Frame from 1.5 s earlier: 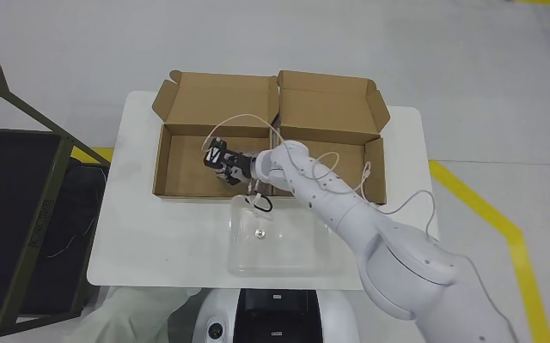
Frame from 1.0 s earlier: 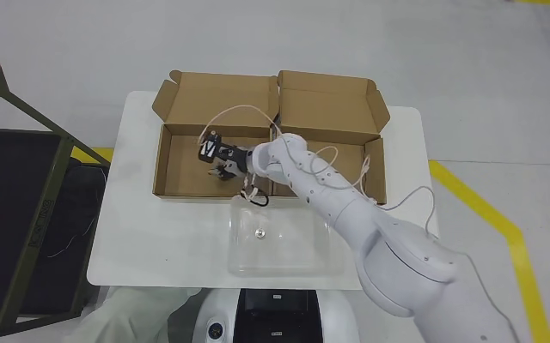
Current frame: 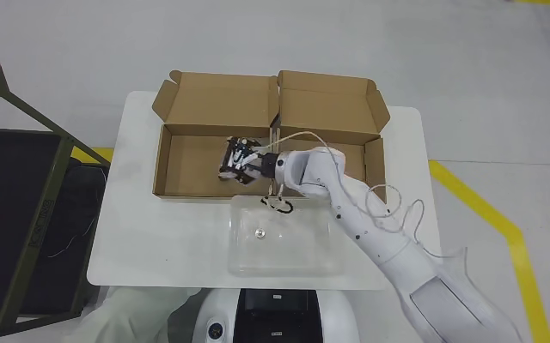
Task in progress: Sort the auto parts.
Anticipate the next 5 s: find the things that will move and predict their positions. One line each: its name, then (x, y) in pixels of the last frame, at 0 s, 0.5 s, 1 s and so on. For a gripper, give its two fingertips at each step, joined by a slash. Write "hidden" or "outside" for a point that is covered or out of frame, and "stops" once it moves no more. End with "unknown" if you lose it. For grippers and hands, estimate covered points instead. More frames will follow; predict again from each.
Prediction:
small silver metal part: (260, 233) (260, 233) (260, 233) (260, 233) hidden hidden hidden hidden hidden (267, 182) (282, 181)
robot's right gripper: (220, 178)/(233, 138) (250, 216)/(259, 171) (262, 239)/(268, 192) (261, 250)/(262, 207) (260, 249)/(261, 215) (258, 246)/(259, 219) (257, 234)/(258, 227) (257, 225)/(258, 218) (256, 206)/(258, 198) (263, 189)/(266, 180) (281, 186)/(286, 175)

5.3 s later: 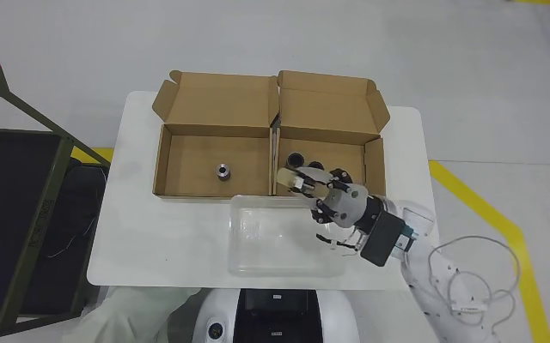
small silver metal part: (294, 181) (277, 170) (256, 167) (249, 168) (242, 165) hidden hidden hidden (243, 163) stops
robot's right gripper: (292, 187)/(297, 176) (276, 175)/(280, 165) (254, 171)/(257, 162) (246, 170)/(248, 163) (238, 167)/(240, 160) (238, 164)/(240, 158) (239, 167)/(243, 158) (230, 167)/(237, 146) (229, 157)/(239, 134) (250, 165)/(267, 132) (281, 173)/(311, 131)

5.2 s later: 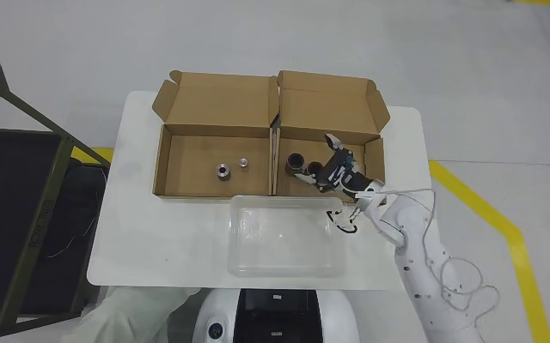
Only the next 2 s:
robot's right gripper: (295, 177)/(329, 135) (324, 182)/(367, 143) (353, 191)/(405, 156) (376, 203)/(431, 174) (373, 204)/(429, 173)

